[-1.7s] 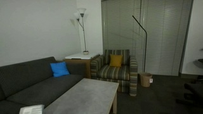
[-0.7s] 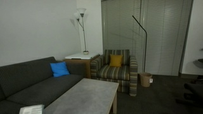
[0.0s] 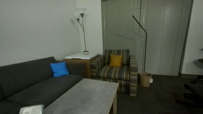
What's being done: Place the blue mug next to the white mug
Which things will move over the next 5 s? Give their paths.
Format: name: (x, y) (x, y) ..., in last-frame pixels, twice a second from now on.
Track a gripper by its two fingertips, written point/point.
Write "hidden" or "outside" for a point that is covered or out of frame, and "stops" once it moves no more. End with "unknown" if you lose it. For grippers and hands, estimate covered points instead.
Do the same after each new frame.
black two-finger robot gripper: outside outside outside outside (1, 20)/(0, 21) (2, 26)/(0, 27) (4, 36)/(0, 38) (6, 47)/(0, 50) (8, 57)/(0, 60) (12, 61)/(0, 65) (14, 70)/(0, 74)

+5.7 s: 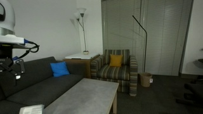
black two-finger robot gripper: (15, 85)/(0, 91) (18, 93)/(0, 98) (22, 113)/(0, 113) (20, 113)/(0, 113) (18, 113)/(0, 113) (15, 113)/(0, 113) (14, 113)/(0, 113) (14, 113)/(0, 113) (16, 113)/(0, 113) (17, 113)/(0, 113) outside

